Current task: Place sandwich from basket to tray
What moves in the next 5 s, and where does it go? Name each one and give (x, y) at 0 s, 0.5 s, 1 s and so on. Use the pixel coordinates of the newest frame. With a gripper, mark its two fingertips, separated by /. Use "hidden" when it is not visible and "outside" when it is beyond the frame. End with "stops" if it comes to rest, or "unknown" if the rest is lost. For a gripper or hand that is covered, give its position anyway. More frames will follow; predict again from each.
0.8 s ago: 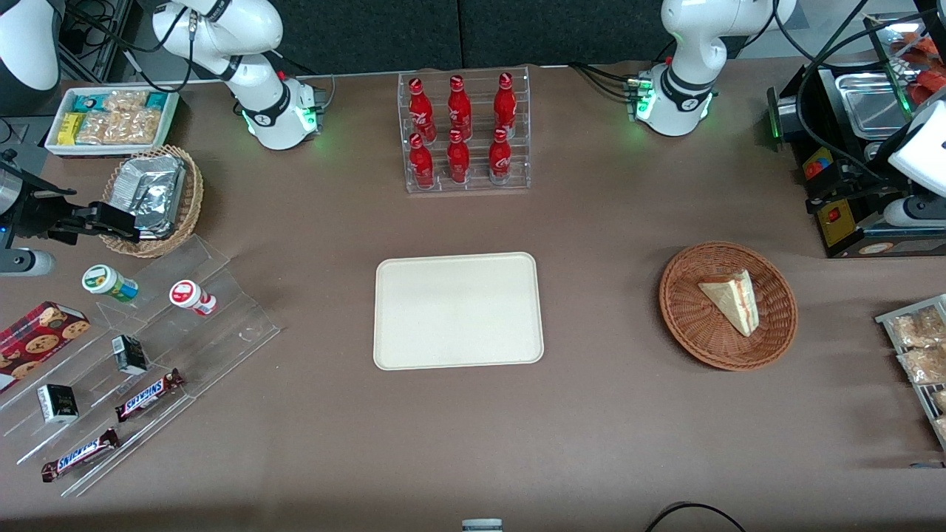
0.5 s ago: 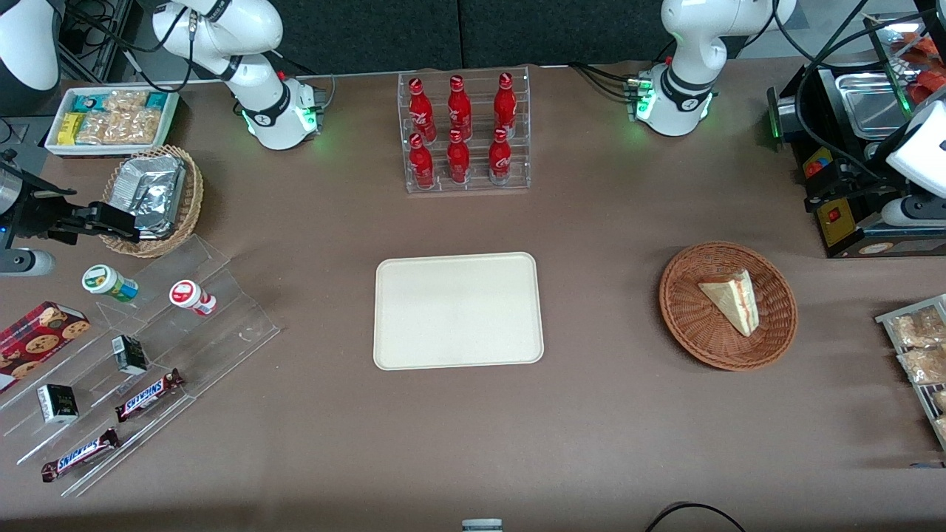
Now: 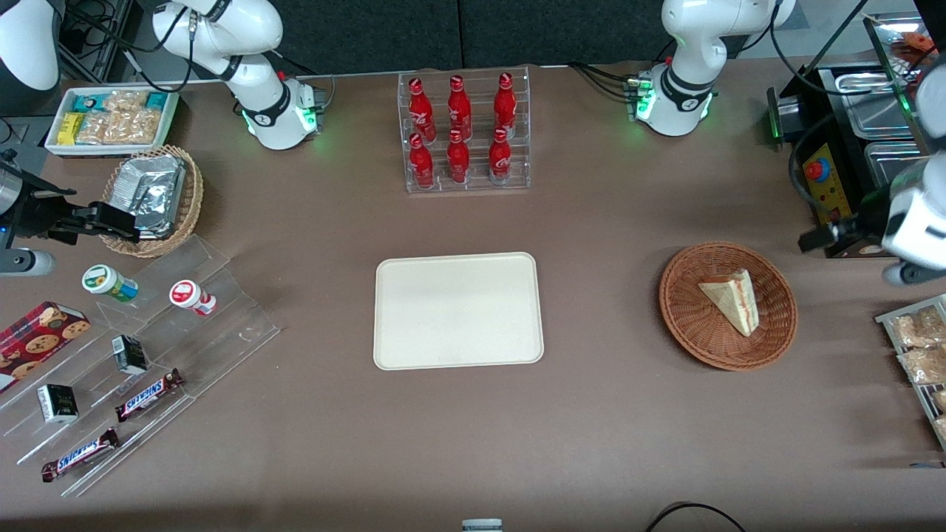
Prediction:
triangular sandwich: (733, 300) (733, 300) (733, 300) (733, 300) (734, 298) (737, 293) (660, 282) (564, 272) (494, 288) (468, 305) (463, 306)
gripper: (802, 247)/(853, 231) (759, 287)/(797, 264) (742, 301)/(773, 276) (728, 301)/(757, 277) (729, 297)/(746, 281) (738, 284)/(745, 279) (666, 268)/(673, 265) (554, 238)/(562, 237) (484, 266)/(492, 265) (466, 295)/(472, 294) (461, 297)/(470, 296)

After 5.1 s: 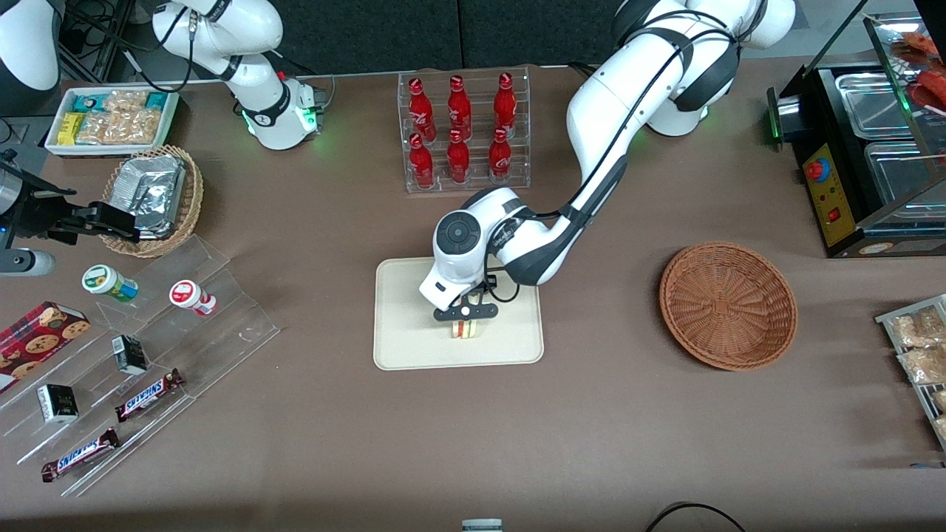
gripper: (460, 297)/(471, 296) (451, 293)/(487, 286) (510, 264)/(558, 255) (642, 238)/(692, 235) (761, 207)/(815, 202) (801, 186)/(862, 181) (813, 198)/(876, 194) (814, 193)/(878, 187) (819, 173)/(883, 167) stops

